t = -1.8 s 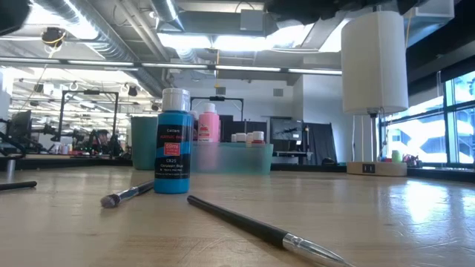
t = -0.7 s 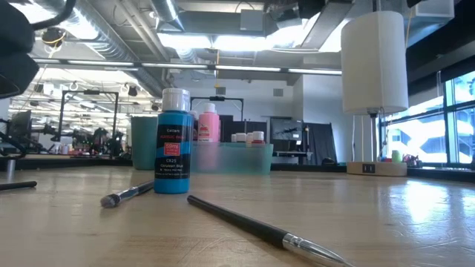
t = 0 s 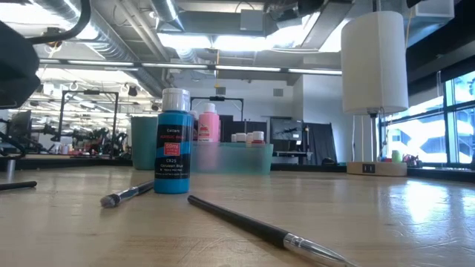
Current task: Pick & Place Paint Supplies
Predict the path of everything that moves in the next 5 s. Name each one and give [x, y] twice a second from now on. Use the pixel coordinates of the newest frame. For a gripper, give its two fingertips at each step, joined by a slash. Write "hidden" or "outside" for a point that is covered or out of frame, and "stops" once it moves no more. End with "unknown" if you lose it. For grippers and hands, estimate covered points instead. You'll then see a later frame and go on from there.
thin black paintbrush: [9, 186] [13, 186] [21, 185] hidden hidden hidden hidden hidden hidden [144, 48] [141, 66]
robot's left gripper: outside outside outside outside outside outside outside outside outside [123, 26]/[123, 26] [119, 45]/[119, 45]

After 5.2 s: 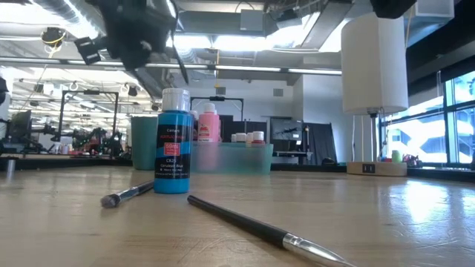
thin black paintbrush: [139, 77] [144, 99] [144, 110] [136, 113] [139, 116] [144, 117] [144, 122] [145, 131] [146, 139] stops
robot's left gripper: [122, 57]/[122, 57] [129, 71]/[129, 71] [130, 79]/[130, 79] [125, 86]/[125, 86] [132, 92]/[132, 92] [132, 94]/[132, 94] [134, 99]/[133, 99] [146, 99]/[144, 100] [149, 87]/[146, 88] [162, 46]/[161, 48] [160, 31]/[158, 34]

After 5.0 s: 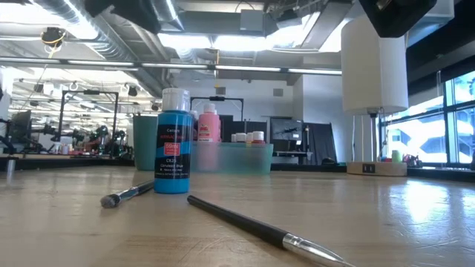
robot's left gripper: [160, 31]/[158, 34] [165, 6]/[163, 6] outside outside outside outside outside outside outside outside [162, 53]/[152, 57]

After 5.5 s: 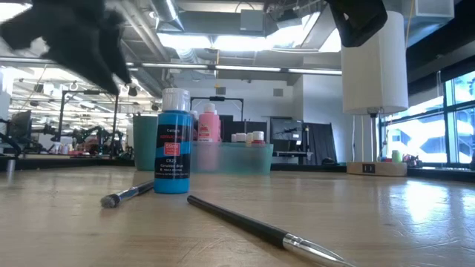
blue paint bottle: [174, 142] [174, 142] [174, 142] [174, 142] [174, 142] [174, 142] [174, 142] [176, 142] [178, 143] [183, 143] [174, 134]
black paintbrush with wide bristles: [130, 194] [130, 194] [130, 194] [130, 194] [130, 194] [130, 194] [130, 194] [130, 194] [130, 194] [130, 194] [116, 194]
robot's left gripper: [132, 81]/[121, 91] [132, 113]/[113, 116] [146, 118]/[124, 108] [155, 127]/[134, 118] [174, 138]/[157, 130] [192, 131]/[175, 124] [195, 132]/[181, 125] [193, 132]/[182, 127] [193, 132]/[185, 128] [194, 133]/[189, 129] [191, 132]/[184, 132]
robot's right gripper: outside outside outside outside outside outside outside outside outside outside/[286, 2] outside/[286, 15]

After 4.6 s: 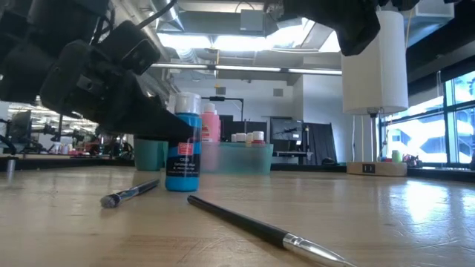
blue paint bottle: [185, 143] [171, 132] [184, 113] [196, 95] [208, 79] [218, 73] [229, 66] [231, 65] [230, 65] [232, 69] [241, 85]
black paintbrush with wide bristles: [130, 194] [112, 194] [88, 193] [63, 191] [44, 191] stops
robot's left gripper: [197, 133]/[192, 129] [188, 125]/[181, 124] [208, 76]/[206, 71] [210, 84]/[209, 79] [218, 78]/[217, 72] [231, 71]/[231, 64] [239, 64]/[240, 56] [241, 62]/[241, 53] [241, 61]/[241, 53] [240, 59]/[239, 51] [232, 66]/[231, 59]
robot's right gripper: outside/[285, 4] outside/[286, 16] [273, 14]/[278, 37] [248, 12]/[257, 29] [235, 21]/[244, 39] [234, 28]/[243, 43] [234, 30]/[242, 45] [233, 32]/[240, 44] [234, 33]/[237, 41] [234, 32]/[237, 40] [238, 48]/[241, 55]

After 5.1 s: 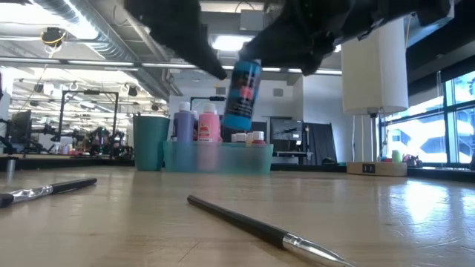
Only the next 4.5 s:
blue paint bottle: [243, 89] [261, 102] [289, 66] [284, 73] [271, 90] [258, 107] [283, 98] [317, 81] [351, 65] [312, 83]
robot's left gripper: [225, 74]/[222, 70] [160, 112]/[152, 114] [111, 129]/[102, 134] [78, 145]/[62, 153] [74, 144]/[55, 152] [76, 144]/[57, 153] [76, 144]/[57, 153] [84, 146]/[67, 154] stops
robot's right gripper: [242, 54]/[245, 61] [253, 73]/[257, 78] [275, 42]/[281, 48] [272, 56]/[279, 59] [244, 69]/[251, 71] [244, 96]/[251, 96] [282, 86]/[287, 84] [338, 37]/[342, 38] [342, 48]/[346, 51] [302, 71]/[305, 75]

